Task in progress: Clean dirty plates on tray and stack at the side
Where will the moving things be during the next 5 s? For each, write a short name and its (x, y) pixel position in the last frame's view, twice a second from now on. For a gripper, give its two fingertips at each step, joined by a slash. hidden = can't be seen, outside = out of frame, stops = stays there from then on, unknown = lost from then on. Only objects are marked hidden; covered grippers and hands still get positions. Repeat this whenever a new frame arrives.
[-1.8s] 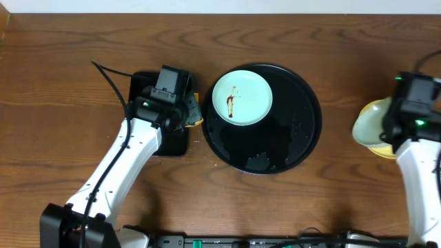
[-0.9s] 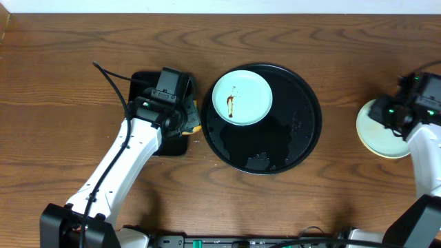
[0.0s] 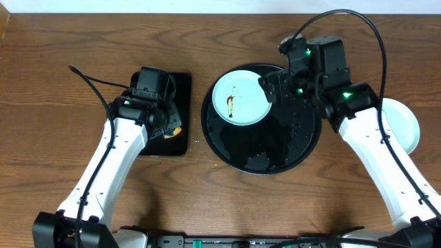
pale green plate with sauce stain: (242, 98) (242, 98) (242, 102) (243, 117) (244, 118) (245, 118) (245, 118) (245, 119) (245, 120) stops
green and yellow sponge: (170, 123) (170, 123) (175, 120) (199, 113) (231, 122) (246, 126) (230, 119) (229, 109) (231, 108) (226, 113) (212, 116)
round black tray: (262, 118) (262, 118) (262, 119) (263, 125) (264, 126) (265, 127) stops
robot's left gripper: (165, 123)/(166, 123) (165, 123)/(166, 123) (165, 123)/(167, 123) (199, 114)/(200, 114) (239, 125)/(241, 125) (242, 129)/(243, 129) (221, 117)/(223, 117) (226, 103)/(228, 103) (242, 114)/(243, 114) (222, 112)/(223, 112) (208, 119)/(210, 119)
robot's right gripper: (260, 78)/(289, 69) (258, 93)/(281, 90) (269, 108)/(270, 108) (273, 120)/(273, 120) (273, 120)/(273, 120) (273, 120)/(273, 120) (274, 121)/(274, 121) (274, 121)/(274, 121) (274, 122)/(274, 122) (275, 122)/(275, 122) (271, 125)/(271, 125)

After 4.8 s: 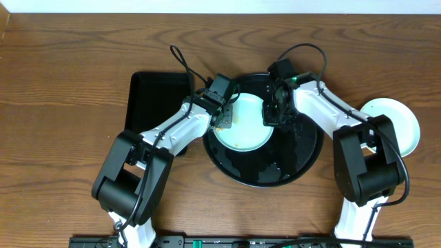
pale green plate with sauce stain: (243, 122) (242, 123) (242, 124) (241, 125) (241, 125) (241, 125) (241, 125) (241, 125) (241, 125) (241, 125) (253, 123)
green and yellow sponge: (223, 116) (196, 115) (169, 113) (157, 114) (167, 120) (159, 123) stops
robot's left gripper: (213, 118)/(215, 118) (192, 111)/(193, 111) (146, 101)/(150, 100) (151, 119)/(155, 118) (164, 122)/(165, 122) (152, 126)/(153, 125) (144, 127)/(158, 123) (141, 108)/(149, 106) (152, 123)/(159, 121) (147, 120)/(162, 116) (140, 124)/(160, 119)
robot's right gripper: (272, 124)/(272, 124) (271, 125)/(271, 125) (271, 125)/(271, 125) (271, 125)/(271, 125) (271, 125)/(271, 125) (272, 125)/(272, 125) (272, 125)/(272, 125) (272, 126)/(272, 126) (272, 126)/(272, 126) (272, 125)/(272, 125) (284, 117)/(284, 117)

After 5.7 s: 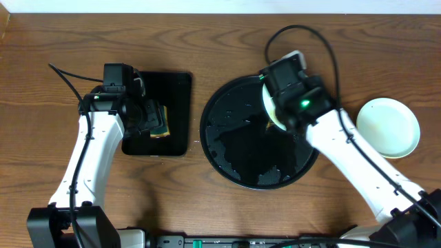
pale green plate with sauce stain: (283, 102) (284, 91) (284, 90) (285, 90) (296, 90) (340, 102) (384, 118) (389, 127) stops
robot's left gripper: (140, 125)/(161, 119) (139, 125)/(161, 119) (139, 125)/(161, 119) (139, 125)/(162, 118) (139, 125)/(162, 118) (139, 125)/(162, 118) (139, 126)/(162, 119) (139, 126)/(162, 119) (137, 125)/(164, 120) (131, 148)/(160, 143) (123, 151)/(155, 149)
robot's right gripper: (311, 85)/(311, 85) (306, 82)/(306, 82) (307, 81)/(307, 81) (307, 81)/(307, 81) (322, 84)/(322, 84) (389, 98)/(389, 98) (418, 136)/(418, 136) (415, 126)/(430, 140) (350, 104)/(373, 115) (333, 127)/(366, 136) (332, 141)/(370, 146)

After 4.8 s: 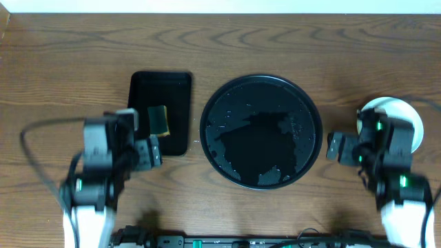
robot's left gripper: (127, 147)/(158, 144) (119, 151)/(153, 150) (119, 151)/(153, 150) (119, 151)/(153, 149) (119, 151)/(153, 150) (119, 151)/(153, 150) (119, 151)/(153, 150) (119, 155)/(153, 153) (128, 145)/(160, 146) (128, 140)/(160, 142) (128, 140)/(160, 142)
robot's right gripper: (330, 135)/(366, 140) (332, 151)/(370, 156) (330, 161)/(367, 166) (329, 141)/(369, 139) (314, 144)/(352, 136) stops

